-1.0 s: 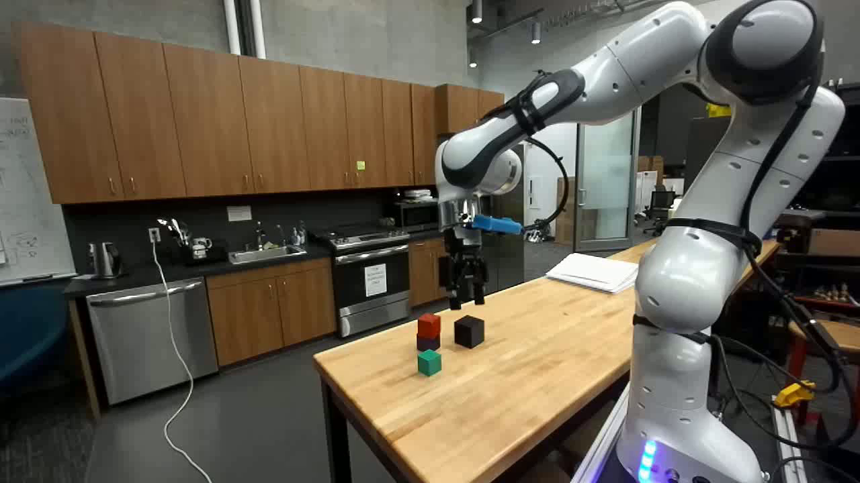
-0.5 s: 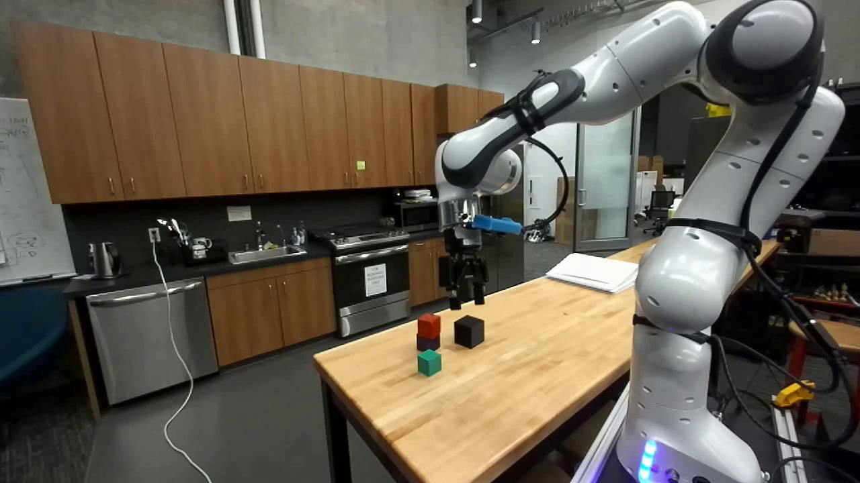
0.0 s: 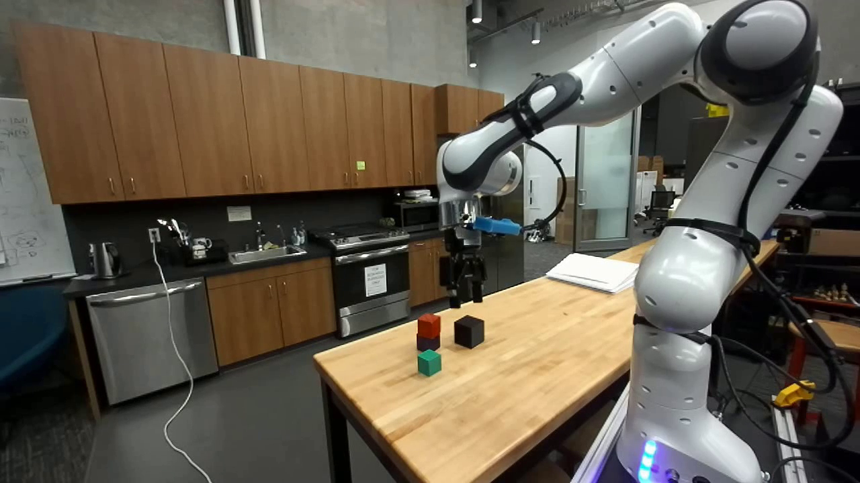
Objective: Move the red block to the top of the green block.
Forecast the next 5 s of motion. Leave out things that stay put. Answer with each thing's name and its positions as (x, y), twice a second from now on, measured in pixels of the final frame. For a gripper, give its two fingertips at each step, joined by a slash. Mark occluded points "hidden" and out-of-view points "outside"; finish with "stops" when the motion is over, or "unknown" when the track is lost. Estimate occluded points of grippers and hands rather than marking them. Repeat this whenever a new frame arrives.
red block: (429, 326) (429, 326) (429, 326) (429, 326) (429, 326) (428, 326) (428, 326) (428, 331) (429, 339) (431, 346) (431, 346)
gripper: (477, 304)/(456, 310) (460, 305)/(442, 313) (444, 305)/(427, 315) (440, 305)/(424, 317) (436, 314)/(421, 326) (435, 322)/(425, 330) (435, 318)/(425, 325) (435, 336)/(421, 342) (436, 341)/(422, 347) stops

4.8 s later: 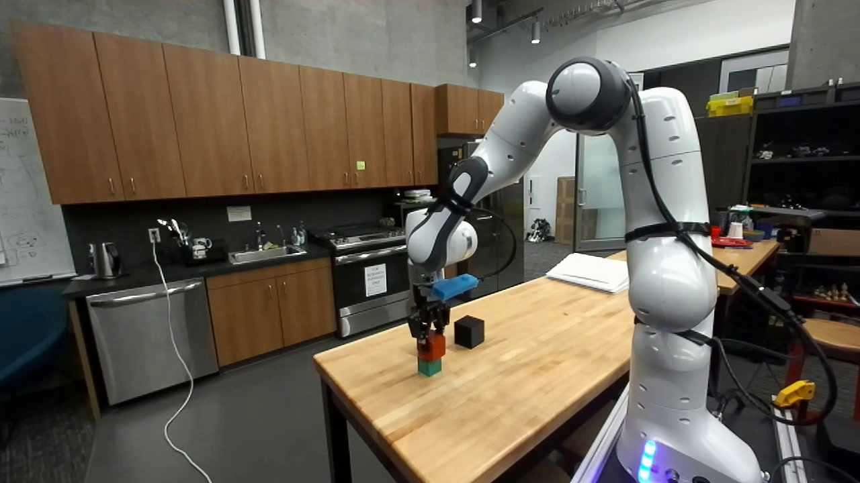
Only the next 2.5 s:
gripper: (439, 344)/(427, 352) (439, 342)/(427, 350) (438, 345)/(426, 353) (436, 344)/(424, 352) (438, 339)/(420, 351) (440, 327)/(418, 339)

